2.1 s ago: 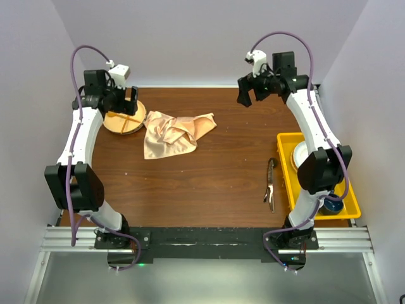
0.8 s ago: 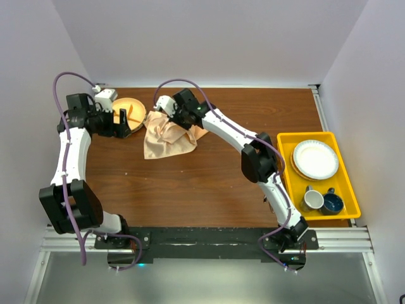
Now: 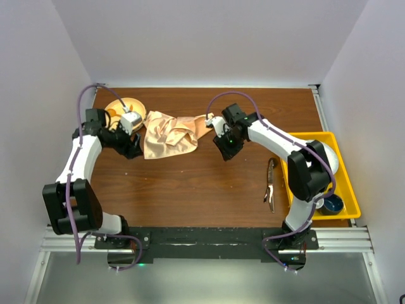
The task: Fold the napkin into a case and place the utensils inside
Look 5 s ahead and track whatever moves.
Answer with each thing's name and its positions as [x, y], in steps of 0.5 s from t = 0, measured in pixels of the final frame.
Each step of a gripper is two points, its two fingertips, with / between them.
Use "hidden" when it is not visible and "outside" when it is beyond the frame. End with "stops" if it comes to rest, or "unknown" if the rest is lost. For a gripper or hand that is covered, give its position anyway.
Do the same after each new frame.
peach satin napkin: [175, 134] [175, 134] [173, 135] [183, 140] [198, 146] [204, 150] [203, 152] [201, 154] [201, 153] stops
robot's left gripper: [133, 145]/[143, 153] [137, 144]/[147, 153] [135, 141]/[145, 148] [143, 146]/[148, 152] [166, 159]/[168, 169] [173, 161]/[172, 170] [170, 168]/[170, 168] [171, 173]/[171, 173] [172, 174]/[172, 174] [169, 173]/[169, 173] [167, 149]/[167, 149]
robot's right gripper: [225, 159]/[228, 156] [188, 125]/[197, 112] [184, 130]/[184, 130] [223, 139]/[223, 139] [229, 161]/[229, 161] [230, 160]/[230, 160] [230, 157]/[237, 150] [215, 178]/[216, 166] [214, 187]/[213, 176] [212, 176]/[212, 176] [223, 117]/[228, 111]

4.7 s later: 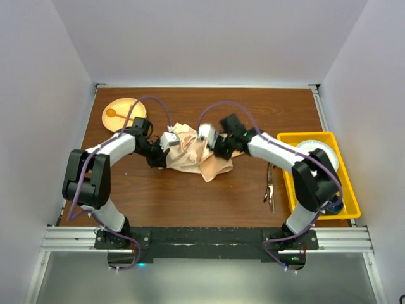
peach satin napkin: [201, 153] [203, 150] [202, 148] [202, 147] [204, 144] [206, 129] [205, 113] [202, 129] [193, 144] [198, 146] [201, 147]
robot's left gripper: [166, 166]/[166, 166] [167, 150]/[167, 150] [167, 155]/[167, 155] [167, 156]/[167, 156] [165, 154]/[165, 154] [158, 105]/[158, 105] [144, 98]/[144, 98] [133, 80]/[133, 80] [148, 81]/[156, 85] [147, 115]/[154, 121] [151, 156]/[154, 159]
robot's right gripper: [216, 156]/[216, 156] [210, 148]/[213, 133] [207, 180]/[201, 167] [209, 177]/[204, 170] [207, 158]/[207, 158] [239, 81]/[239, 81] [275, 70]/[275, 70] [262, 60]/[262, 60] [221, 76]/[241, 74] [236, 126]/[246, 117] [244, 162]/[248, 157]

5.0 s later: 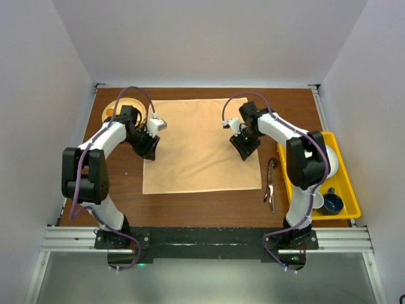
peach satin napkin: [201, 147] [199, 152] [197, 156] [197, 156] [197, 156] [198, 156] [198, 157] stops
robot's left gripper: [151, 156]/[155, 159] [145, 171]/[149, 175] [143, 156]/[148, 165] [144, 176]/[147, 181] [143, 185]/[145, 190] [140, 188]/[141, 191] [140, 188]/[141, 191] [144, 179]/[147, 189] [145, 86]/[163, 100] [152, 90]/[169, 98] [156, 101]/[167, 105]
robot's right gripper: [243, 160]/[248, 155] [246, 178]/[250, 174] [234, 165]/[241, 154] [248, 188]/[249, 182] [255, 194]/[255, 190] [258, 194]/[258, 190] [258, 197]/[258, 193] [245, 199]/[246, 187] [232, 106]/[251, 93] [227, 129]/[242, 121] [235, 143]/[249, 135]

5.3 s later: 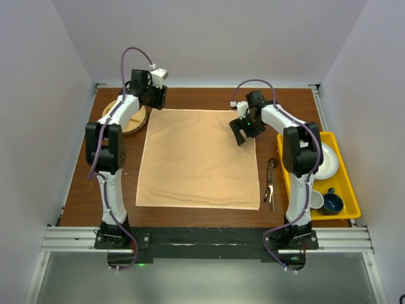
robot's right gripper: [239, 145]/[253, 137] [240, 128]/[255, 123] [247, 112]/[258, 111] [249, 113]/[256, 112] [252, 114]/[256, 114] [255, 114]/[255, 114] [254, 114]/[254, 114] [254, 114]/[254, 114] [254, 114]/[254, 114] [252, 111]/[252, 111] [249, 109]/[249, 109]

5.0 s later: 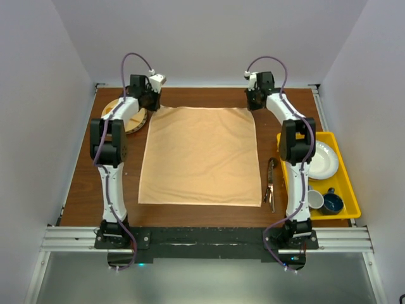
peach satin napkin: [201, 157] [201, 157] [200, 158] [199, 160] [199, 162] [198, 164] stops
robot's left gripper: [159, 107]/[159, 107] [153, 113]/[153, 113] [150, 154]/[150, 154] [149, 142]/[149, 142] [144, 151]/[144, 151] [145, 173]/[145, 173] [143, 169]/[143, 169] [143, 179]/[143, 179] [143, 181]/[143, 181] [142, 179]/[142, 179] [141, 176]/[144, 182]
robot's right gripper: [249, 108]/[249, 108] [252, 112]/[252, 112] [243, 153]/[243, 153] [242, 138]/[242, 138] [252, 150]/[252, 150] [251, 166]/[251, 166] [253, 168]/[253, 168] [252, 177]/[252, 177] [251, 177]/[251, 177] [250, 177]/[250, 177] [245, 176]/[250, 169]

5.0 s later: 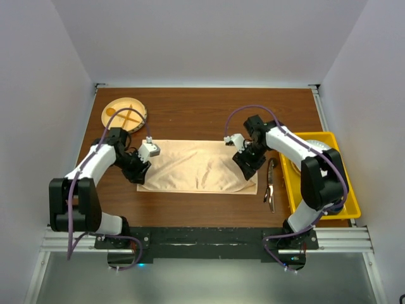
peach satin napkin: [198, 167] [198, 167] [197, 167] [197, 167] [196, 169] [193, 172] [190, 174] stops
robot's left gripper: [141, 178]/[144, 183] [145, 172]/[148, 175] [141, 185]/[143, 187] [141, 163]/[144, 168] [147, 177]/[149, 179] [140, 189]/[142, 191] [139, 165]/[149, 178] [139, 94]/[158, 107] [177, 148]/[188, 145] [186, 154]/[194, 146] [174, 148]/[180, 139]
robot's right gripper: [246, 179]/[251, 173] [242, 177]/[245, 173] [251, 186]/[254, 184] [249, 176]/[251, 172] [247, 174]/[250, 171] [239, 178]/[240, 174] [239, 169]/[242, 161] [208, 100]/[224, 90] [185, 138]/[196, 141] [180, 142]/[189, 148] [189, 145]/[197, 150]

